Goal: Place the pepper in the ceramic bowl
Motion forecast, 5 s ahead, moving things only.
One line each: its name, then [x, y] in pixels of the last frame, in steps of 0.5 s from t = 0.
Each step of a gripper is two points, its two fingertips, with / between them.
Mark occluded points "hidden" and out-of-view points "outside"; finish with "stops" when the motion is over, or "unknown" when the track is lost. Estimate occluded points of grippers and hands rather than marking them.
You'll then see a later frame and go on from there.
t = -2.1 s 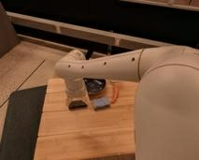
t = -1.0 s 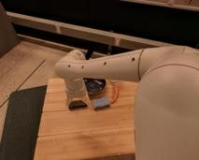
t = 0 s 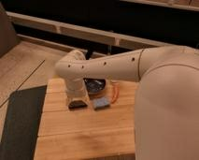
robot's right gripper: [70, 106]/[89, 104] [73, 93]/[91, 91] [75, 88]/[94, 87] [96, 92]/[113, 93] [105, 88]/[122, 91] [113, 82]/[130, 86] [113, 79]/[129, 83] [114, 80]/[130, 83] [111, 83]/[127, 86] [112, 90]/[127, 93] [108, 91]/[122, 93]

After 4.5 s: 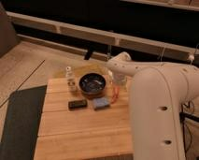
red chili pepper: [115, 94] hidden hidden hidden hidden [111, 87] [110, 83] [105, 78] [96, 75] [92, 76] [92, 77]
robot's right gripper: [112, 90]/[127, 93] [108, 91]/[122, 93] [108, 92]/[122, 94] [112, 94]/[118, 94] [114, 91]/[115, 91] [111, 82]/[112, 82] [109, 78]/[110, 79] [105, 73]/[106, 73] [95, 73]/[96, 72] [91, 71]/[92, 71] [91, 71]/[92, 71]

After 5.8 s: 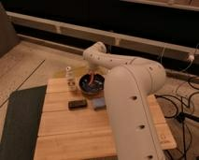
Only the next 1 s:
robot's right gripper: [90, 75]/[94, 75] [90, 81]/[92, 81] [85, 82]/[95, 80]

